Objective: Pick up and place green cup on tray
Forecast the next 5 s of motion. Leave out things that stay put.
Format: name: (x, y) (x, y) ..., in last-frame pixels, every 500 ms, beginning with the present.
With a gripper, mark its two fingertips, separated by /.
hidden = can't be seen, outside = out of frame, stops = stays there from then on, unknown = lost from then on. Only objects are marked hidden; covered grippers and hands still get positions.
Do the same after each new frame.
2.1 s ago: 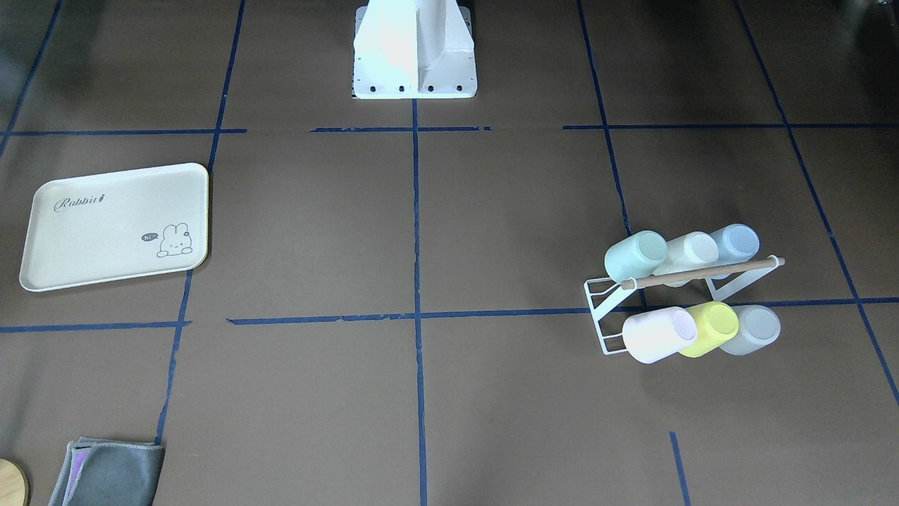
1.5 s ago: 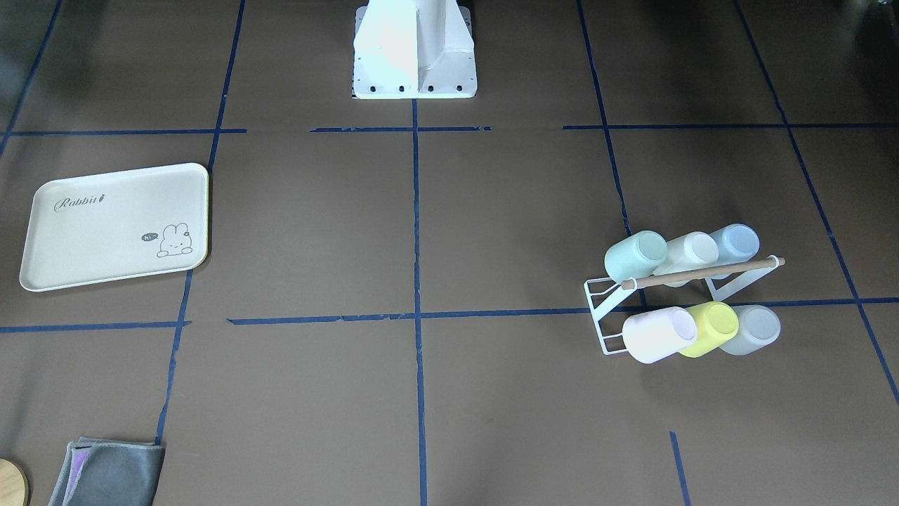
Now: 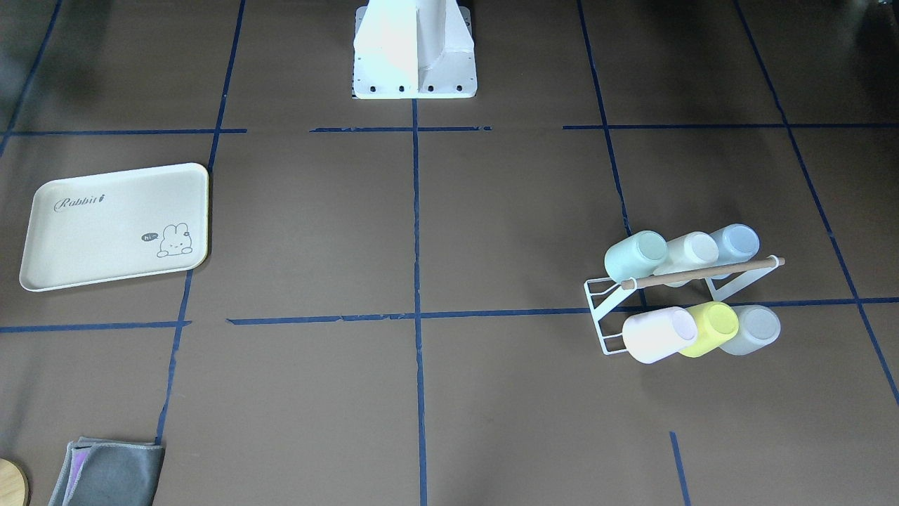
cream rabbit tray: (117, 226) (117, 226) (117, 226) (117, 226) (117, 226) (117, 226) (117, 226) (119, 226) (121, 225) (150, 229) (224, 229)
robot's right gripper: outside outside (9, 217)/outside (50, 224)/(1, 226) (61, 226)/(16, 227) (59, 228)/(21, 229) (54, 229)/(29, 229) (46, 229)/(43, 229) (46, 221)/(44, 221) (47, 217)/(44, 217) (172, 226)/(169, 227)

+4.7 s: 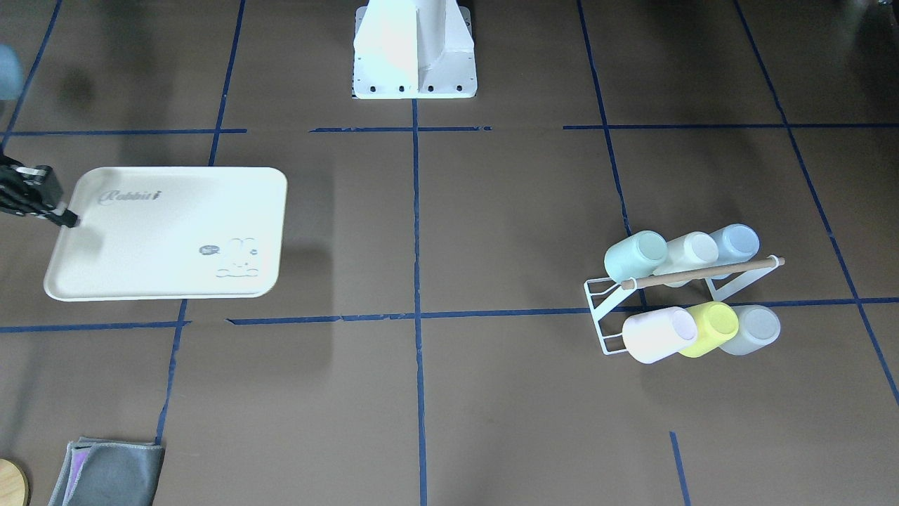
cream rabbit tray: (169, 232) (267, 227) (365, 222) (416, 220) (417, 222) stops
robot's left gripper: outside outside outside outside outside outside outside outside/(857, 134) outside/(888, 123) outside/(849, 121) (790, 158)/(790, 130)
robot's right gripper: (83, 222)/(81, 223) (243, 223)/(241, 223) (331, 208)/(329, 208) (340, 208)/(338, 209) (345, 208)/(336, 209) (347, 209)/(306, 215) (288, 235)/(243, 237) (187, 243)/(127, 247) (48, 249)/outside outside outside

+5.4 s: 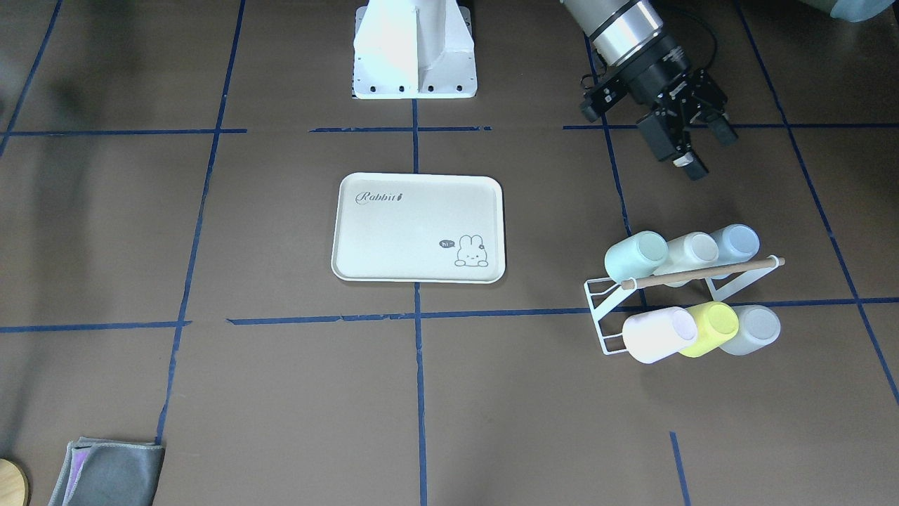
pale green cup: (635, 256) (635, 256) (635, 256) (635, 256) (636, 256) (637, 257) (639, 257) (649, 259) (657, 254) (669, 237) (678, 215)
robot's left gripper: (704, 176)/(731, 144) (652, 204)/(686, 171) (625, 225)/(660, 192) (613, 244)/(647, 210) (621, 268)/(653, 234) (626, 279)/(659, 245) (631, 280)/(660, 250) (647, 282)/(670, 257) (655, 276)/(678, 251) (663, 264)/(686, 239) (683, 232)/(706, 208)

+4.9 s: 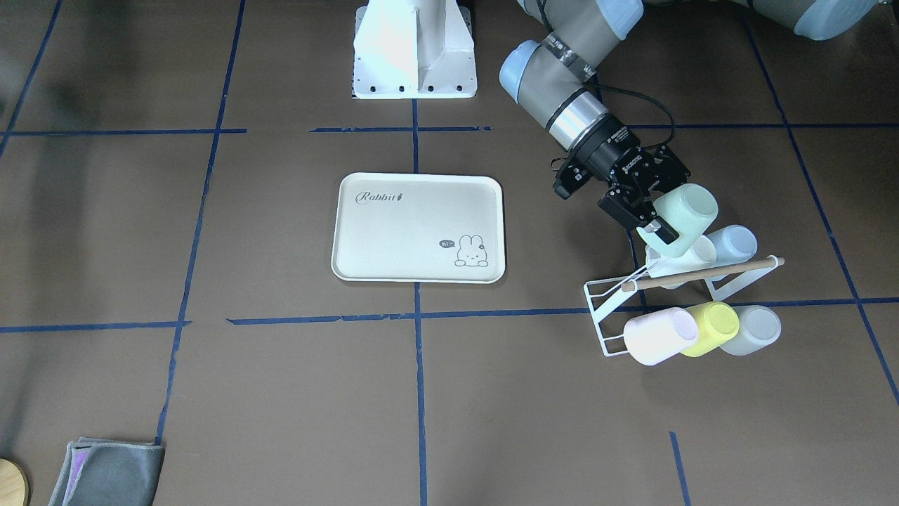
pale green cup: (678, 221) (676, 200) (673, 179) (619, 178) (550, 182) (496, 188) (479, 198) (458, 198) (444, 202) (432, 206) (427, 214)
robot's left gripper: (675, 240)/(699, 215) (709, 207)/(727, 187) (696, 184)/(688, 178) (632, 191)/(608, 185) (547, 207)/(521, 194) (505, 207)/(477, 191) (487, 221)/(460, 200) (464, 220)/(438, 197) (444, 219)/(418, 197) (440, 224)/(415, 202) (437, 229)/(411, 207)

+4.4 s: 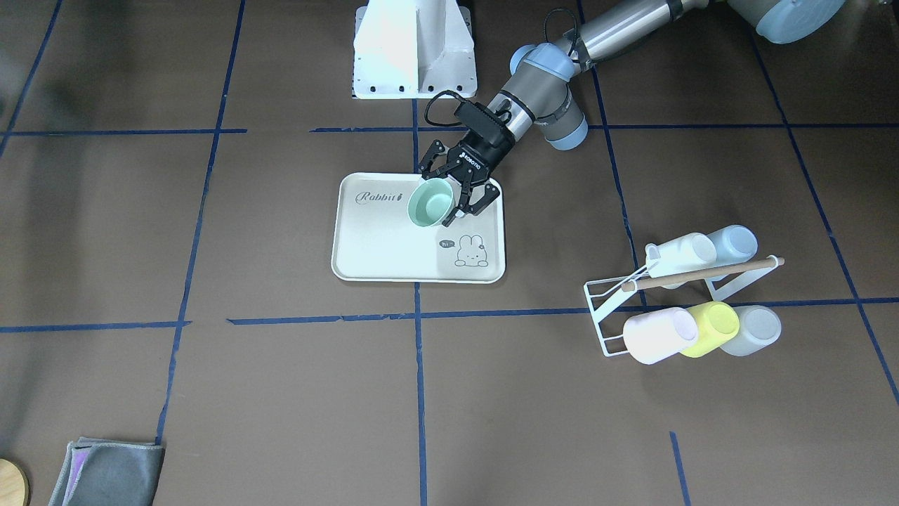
pale green cup: (433, 205) (428, 213) (423, 221) (419, 228) stops
robot's left gripper: (441, 224)/(415, 202) (437, 228)/(412, 207) (442, 232)/(411, 207) (444, 232)/(410, 205) (445, 233)/(408, 203) (440, 224)/(399, 194) (475, 233)/(427, 201) (626, 245)/(562, 210) (897, 241)/(831, 216) outside outside

